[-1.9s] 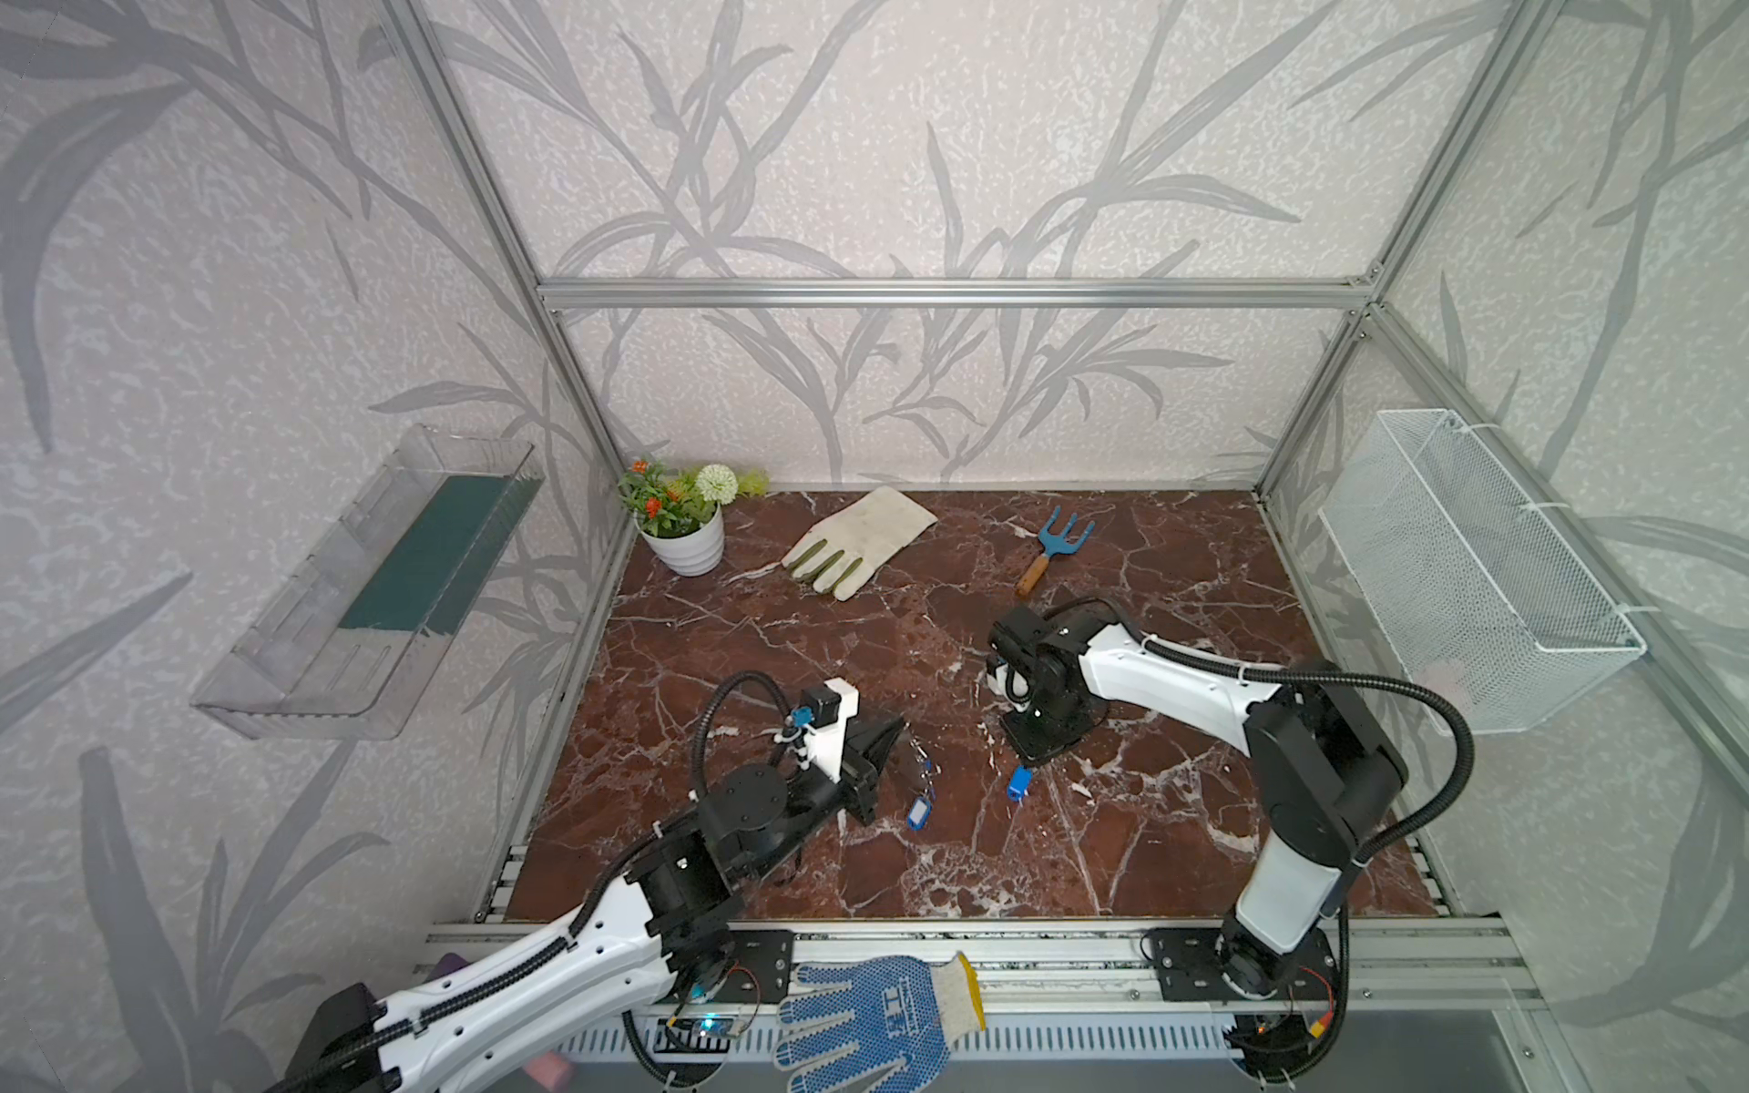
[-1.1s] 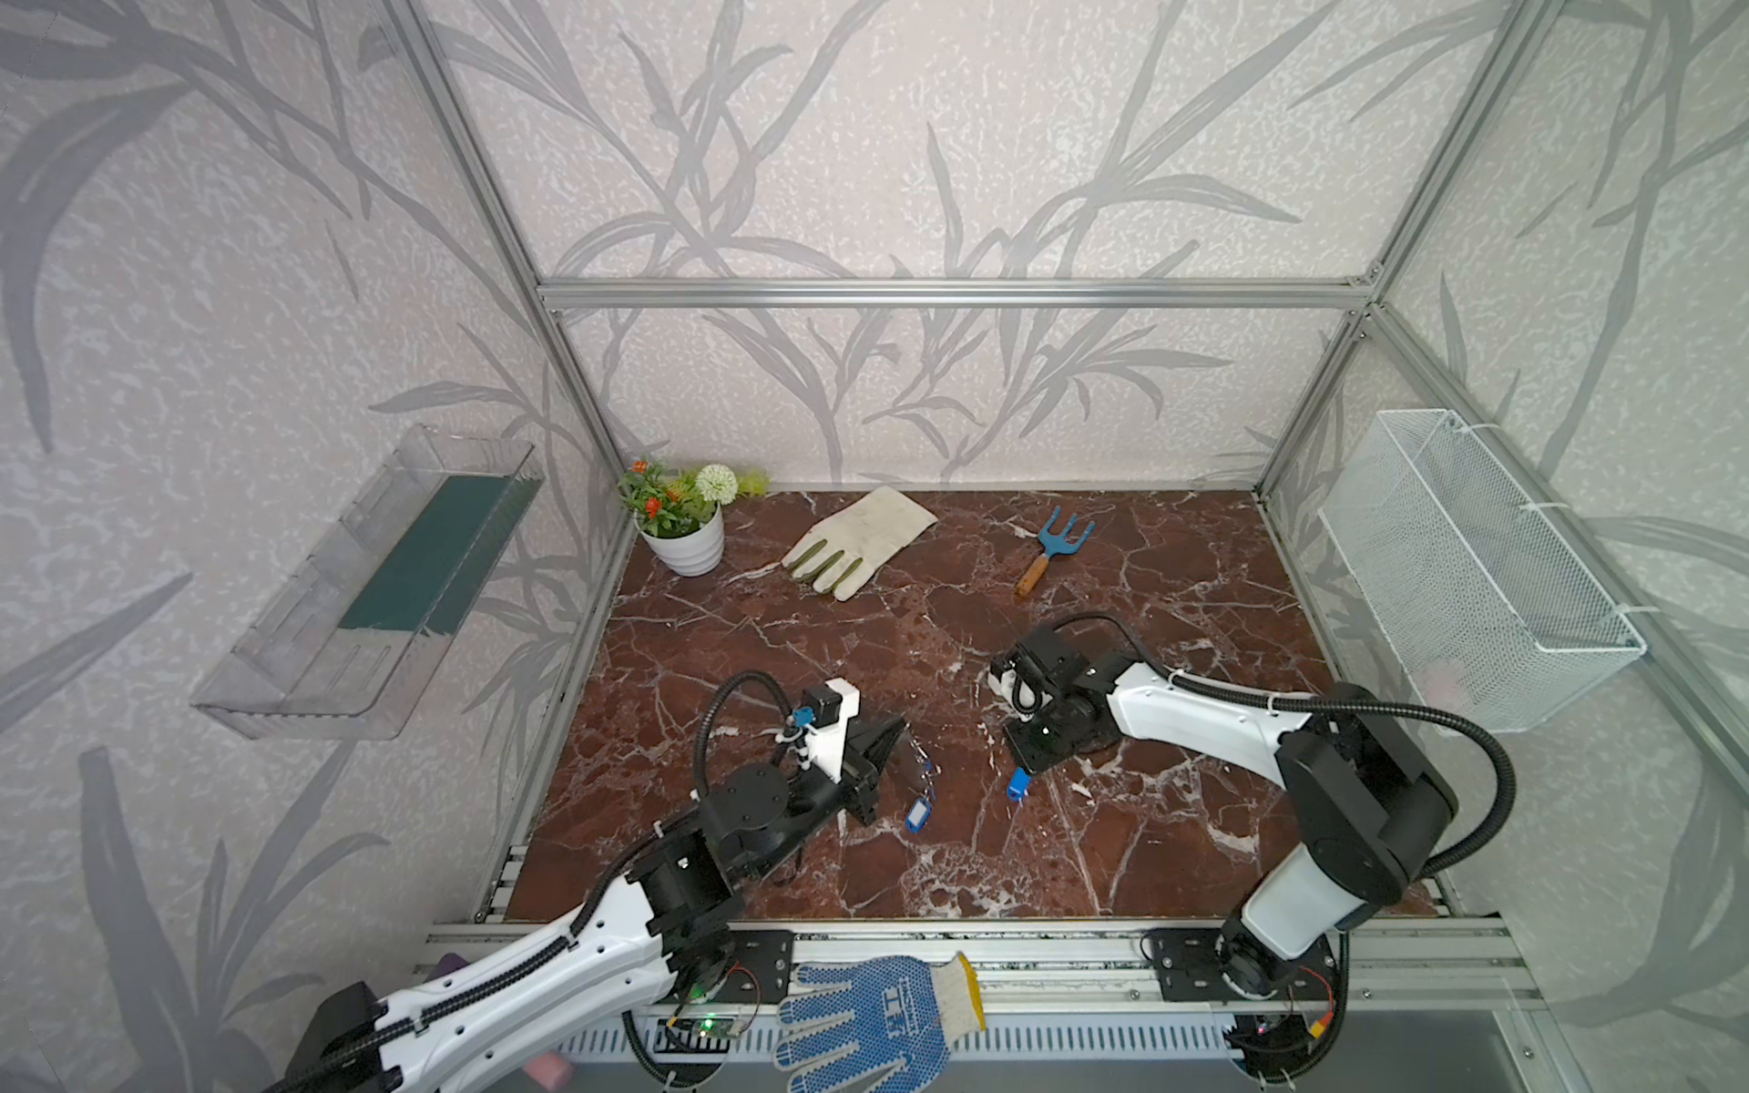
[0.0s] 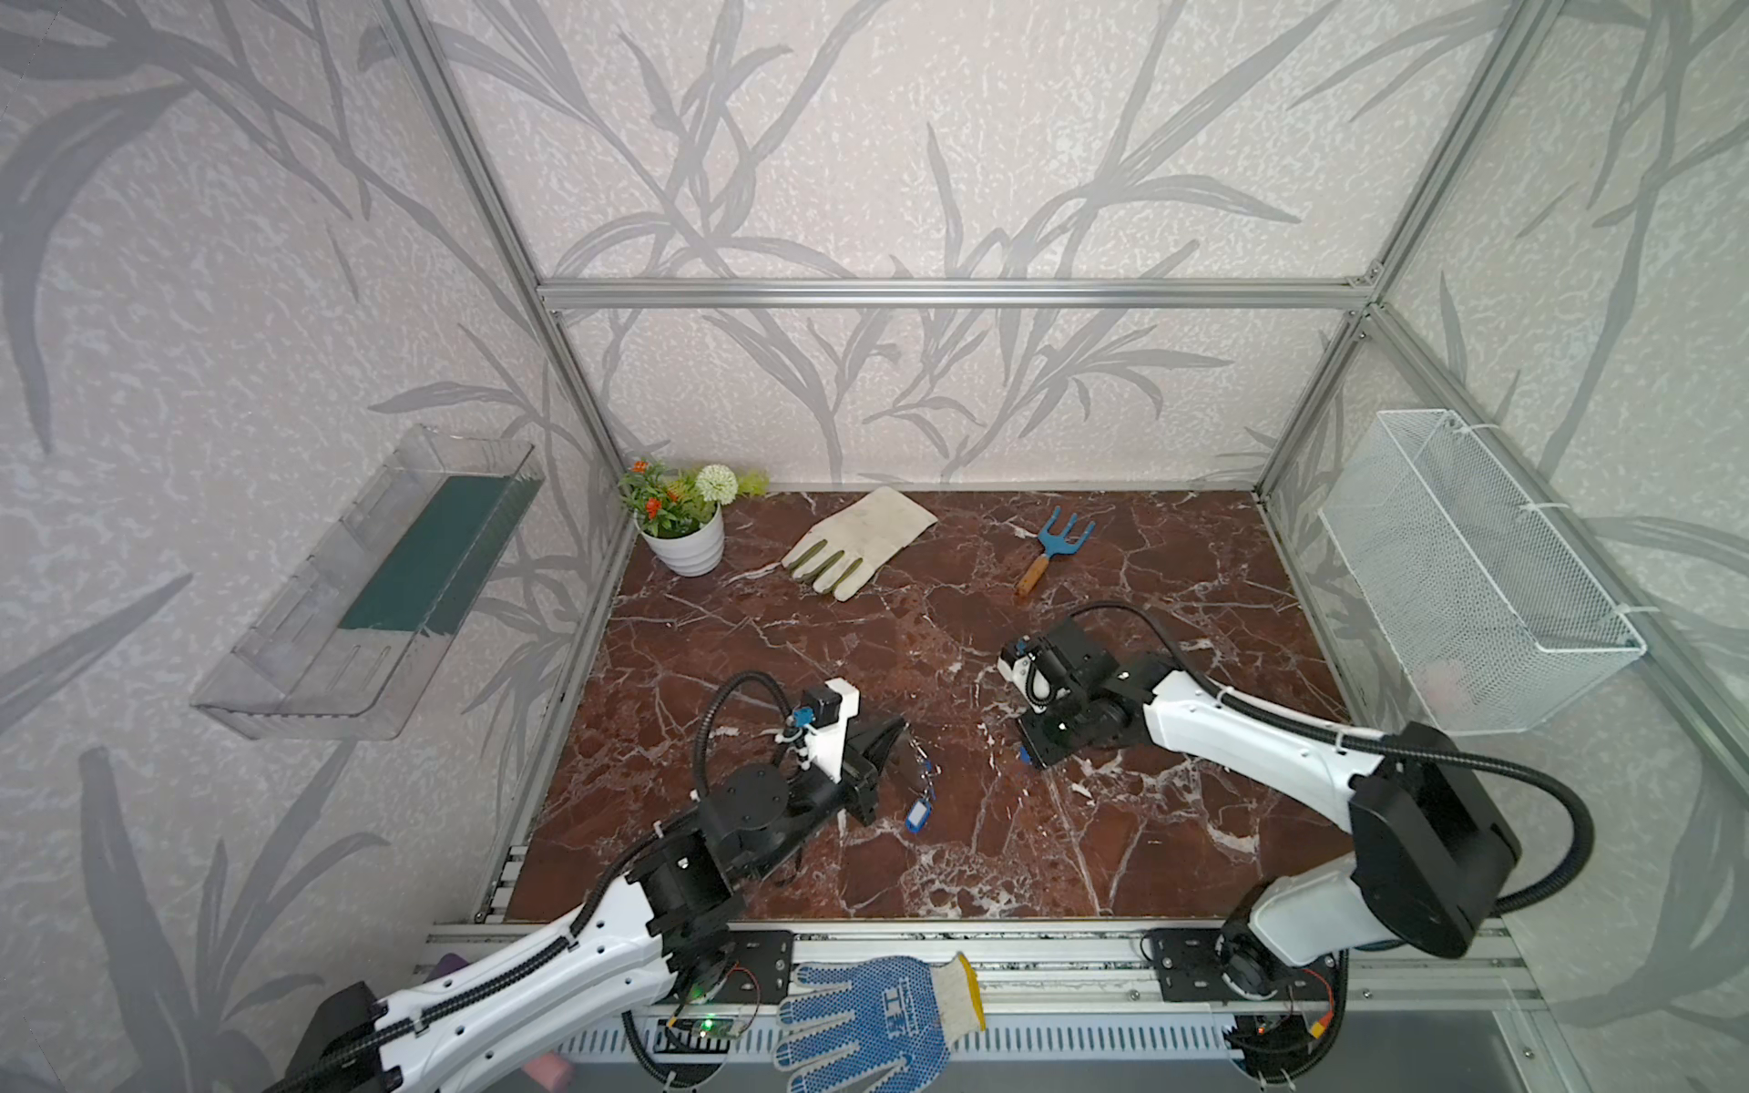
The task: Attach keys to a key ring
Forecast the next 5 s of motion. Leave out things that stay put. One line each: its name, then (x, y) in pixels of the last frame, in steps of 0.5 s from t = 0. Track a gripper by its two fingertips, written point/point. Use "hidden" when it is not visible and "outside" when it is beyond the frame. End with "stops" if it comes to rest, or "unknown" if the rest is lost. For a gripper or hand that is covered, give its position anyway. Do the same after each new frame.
key ring with blue keys: (918, 781) (923, 784) (933, 771) (937, 765) (937, 760) stops
blue-headed key: (1030, 754) (1023, 725) (1011, 708) (1003, 708) (1003, 708) (995, 719) (995, 720) (995, 724) (995, 721) (973, 727) (951, 713)
left gripper: (905, 719)/(902, 727) (914, 719)/(912, 727) (923, 707)/(920, 716) (926, 702)/(924, 710) (926, 700)/(924, 708) (924, 694)/(921, 702) (922, 693)/(919, 701) (916, 689)/(914, 697) (921, 691)/(921, 700) (935, 700)/(935, 708) (940, 702)/(940, 710)
right gripper: (1028, 757)/(1039, 765) (1018, 721)/(1022, 729) (1011, 699)/(1012, 709) (1006, 697)/(1006, 705) (1006, 700)/(1006, 708) (1000, 713)/(997, 721) (1001, 714)/(998, 722) (1003, 715)/(1000, 723) (1003, 710)/(1000, 719) (981, 721)/(978, 730) (954, 708)/(954, 716)

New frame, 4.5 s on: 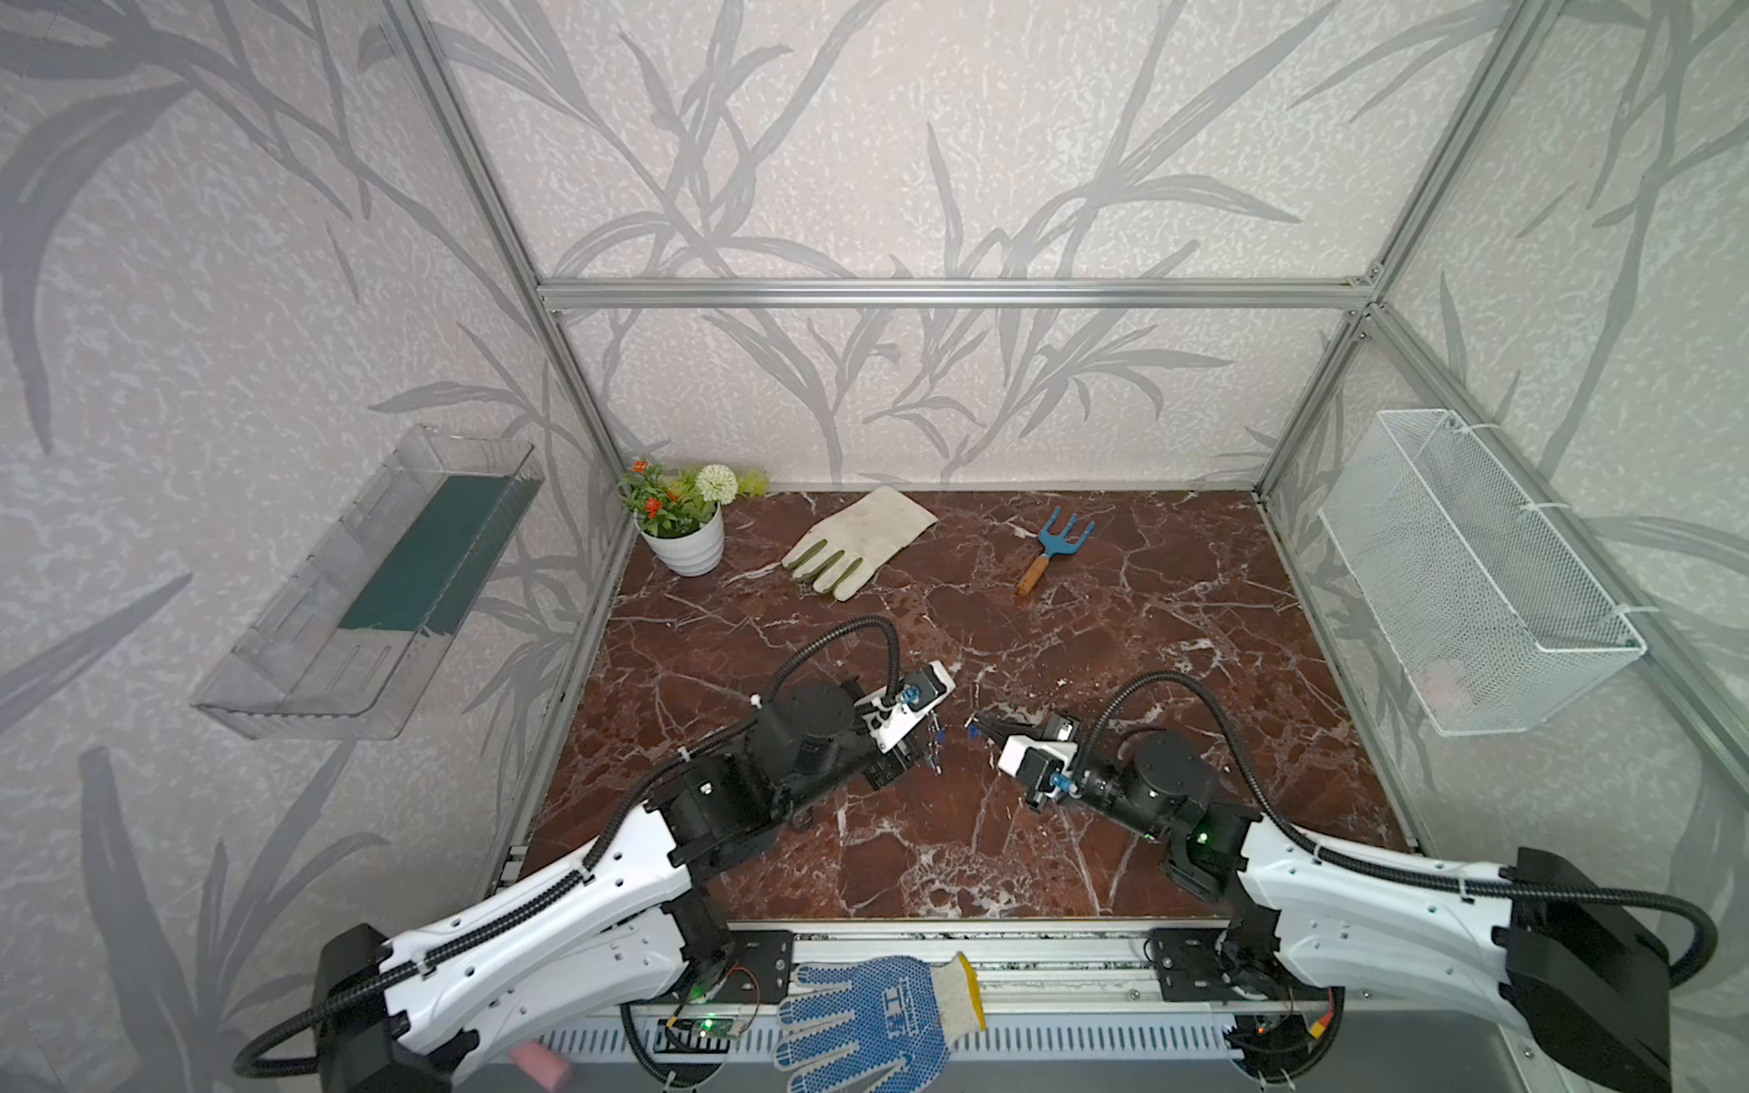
key ring with blue keys: (935, 738) (940, 746) (946, 749) (943, 743) (943, 745) (945, 746) (940, 747) (937, 747) (973, 733) (982, 719) (994, 723)
blue-headed key: (973, 727) (951, 713) (951, 710) (951, 710) (951, 712) (951, 713) (947, 713) (944, 710) (978, 691) (993, 678) (993, 668)
left gripper: (935, 700)/(935, 708) (940, 702)/(940, 710) (940, 702)/(940, 710) (937, 702)/(937, 710) (937, 702)/(937, 710) (937, 702)/(937, 710) (936, 701)/(936, 709) (936, 696)/(936, 704) (965, 674)/(965, 683) (981, 652)/(981, 660) (983, 638)/(983, 647)
right gripper: (981, 721)/(978, 730) (954, 708)/(954, 716) (954, 702)/(954, 710) (954, 702)/(954, 710) (954, 704)/(954, 712) (954, 707)/(954, 715) (949, 708)/(949, 716) (944, 706)/(944, 715) (982, 692)/(980, 701) (1004, 697)/(1006, 707) (1001, 692)/(1003, 705)

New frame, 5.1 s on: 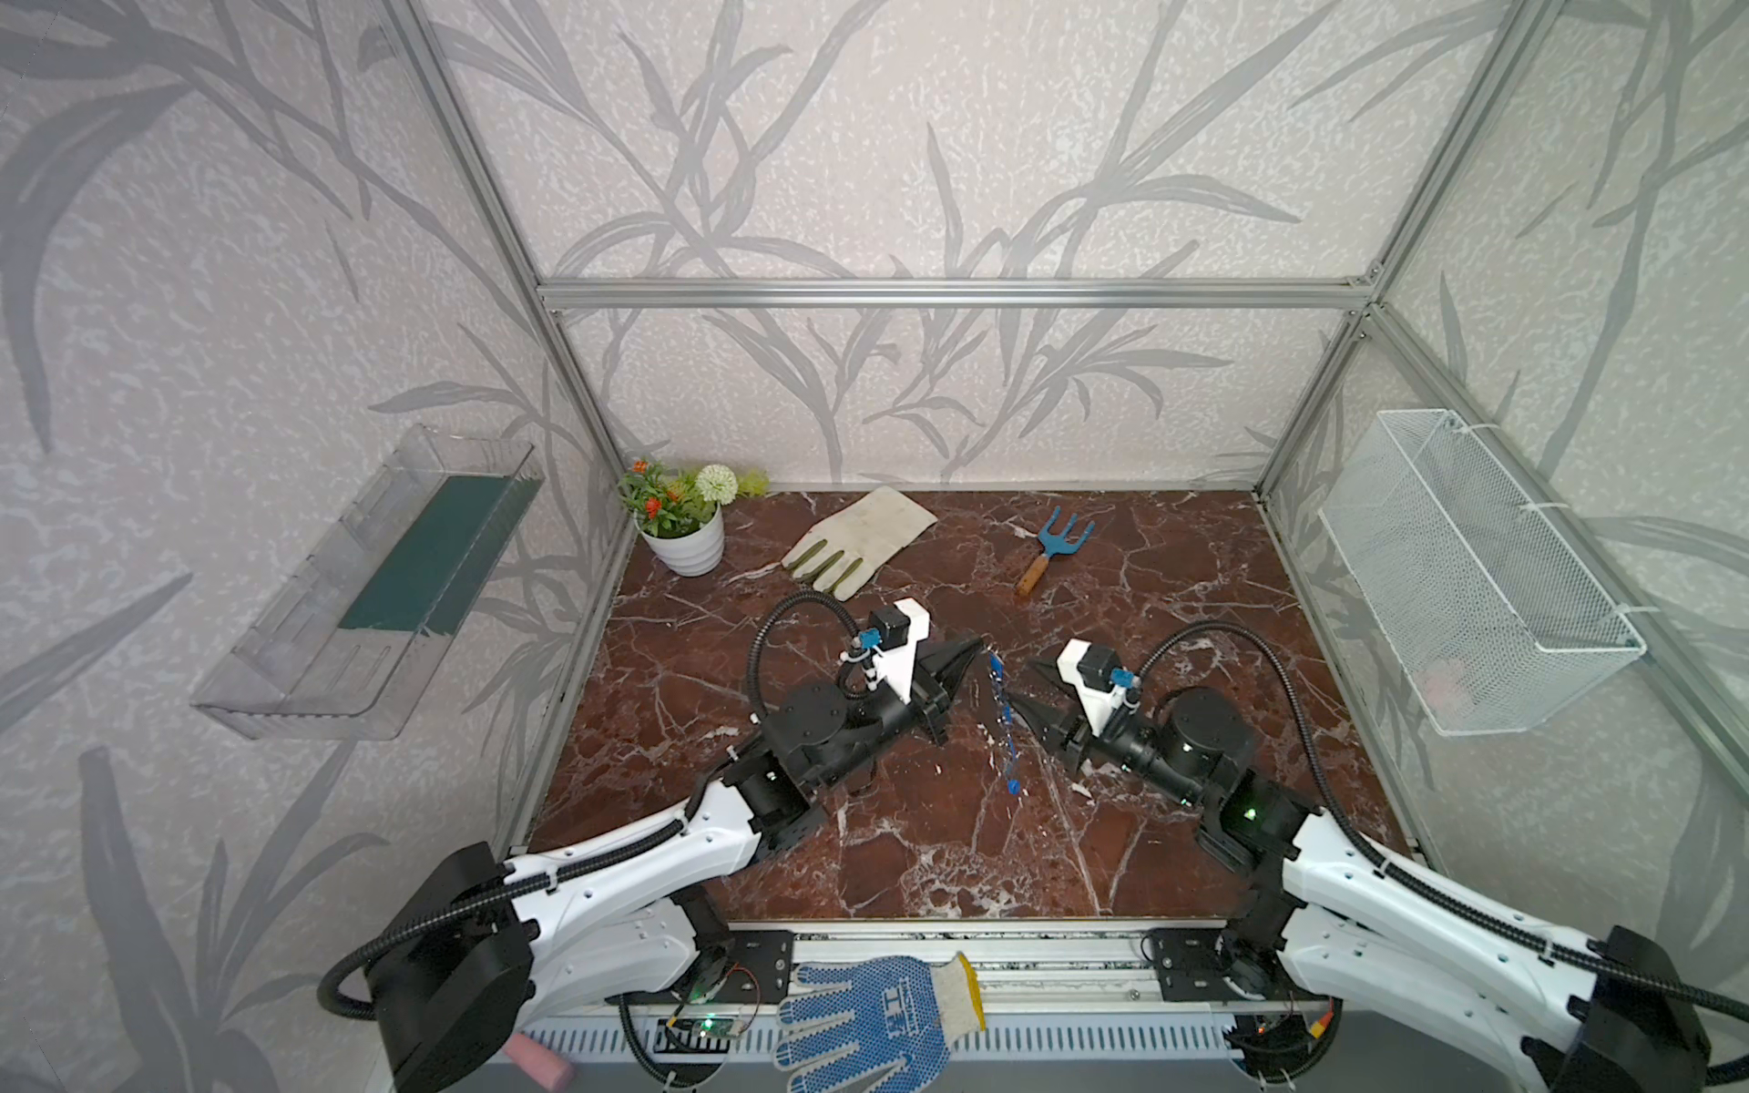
key ring with blue keys: (1003, 727) (978, 675) (995, 700) (1000, 713) (992, 723) (983, 733) (959, 762) (969, 739) (975, 730) (971, 734) (988, 721)
blue-headed key: (995, 667) (981, 642) (997, 659) (997, 661) (992, 681) (987, 700) (978, 719) (978, 719) (978, 718) (979, 710) (993, 672)
left gripper: (984, 637)/(984, 645) (973, 615)/(973, 623) (981, 626)/(978, 634) (981, 626)/(978, 634) (972, 641)/(969, 651) (964, 656)/(959, 668) (965, 680)/(959, 694) (973, 686)/(971, 694) (976, 686)/(973, 694) (976, 681)/(973, 690) (985, 655)/(982, 664)
right gripper: (1000, 686)/(1000, 700) (1019, 623)/(1008, 645) (989, 623)/(995, 639) (987, 626)/(992, 642) (984, 647)/(988, 660) (982, 669)/(983, 679) (978, 686)/(978, 694) (976, 686)/(976, 695) (976, 688)/(976, 697) (983, 675)/(982, 694) (1014, 645)/(1003, 659)

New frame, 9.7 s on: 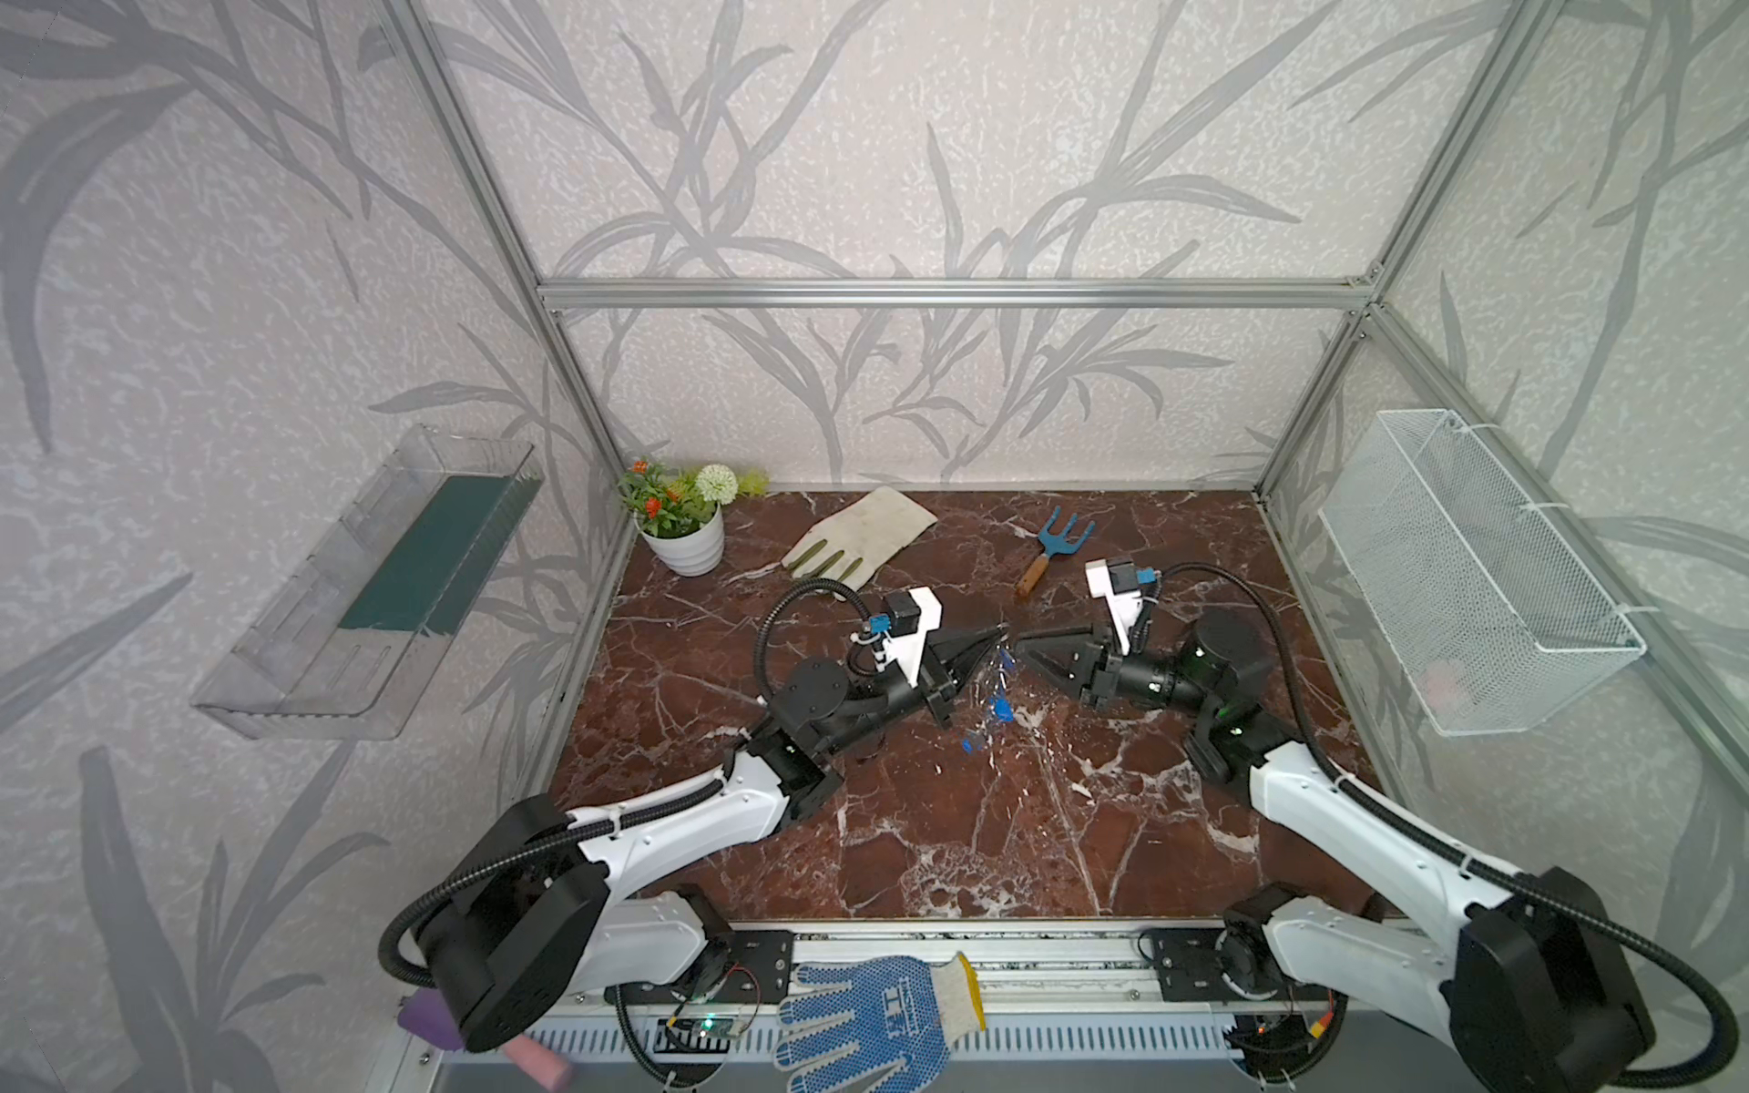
key ring with blue keys: (992, 700) (994, 697) (997, 689) (992, 696) (1001, 703) (1000, 718) (983, 742) (986, 750) stops
blue-headed key: (1006, 661) (1003, 659) (1005, 656) (1009, 658) (1013, 673) (1006, 700) (993, 726) stops
left gripper: (1003, 628)/(1000, 637) (1006, 628)/(1003, 637) (1006, 626)/(1003, 634) (1004, 626)/(1001, 634) (1000, 634)/(997, 642) (979, 651)/(975, 661) (964, 683)/(958, 694) (969, 703)/(964, 713) (976, 705)/(973, 713) stops
right gripper: (1014, 637)/(1017, 648) (1027, 616)/(1024, 632) (1015, 615)/(1020, 629) (1008, 626)/(1014, 640) (1004, 641)/(1008, 651) (995, 669)/(997, 677) (985, 700)/(988, 708) (983, 708)/(986, 716) (982, 708)/(984, 716) (981, 708)/(984, 716) (996, 692)/(990, 704)

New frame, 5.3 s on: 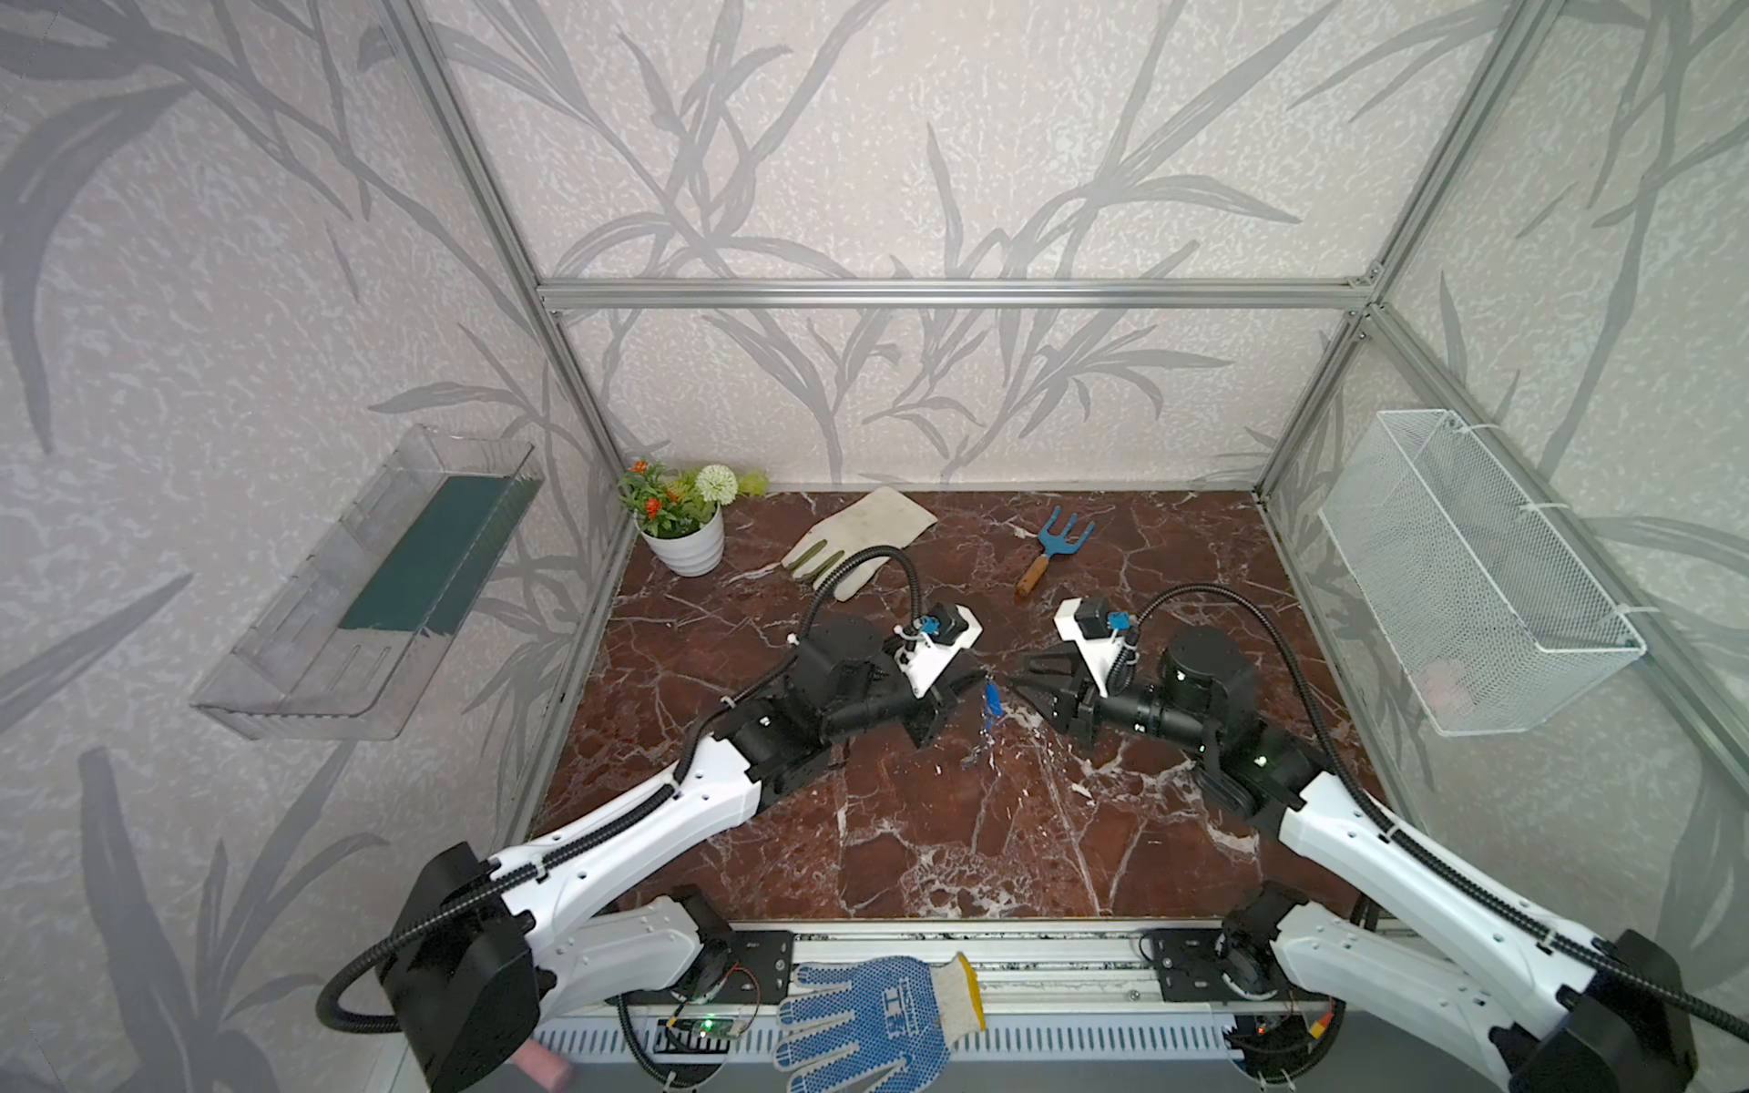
blue-headed key: (992, 697) (1017, 672) stops
left gripper: (987, 669)/(984, 678) (1003, 645)/(1000, 653) stops
right gripper: (1025, 661)/(1003, 680) (1023, 641)/(1018, 656) (1020, 626)/(1019, 642) (1017, 632)/(1017, 646) stops

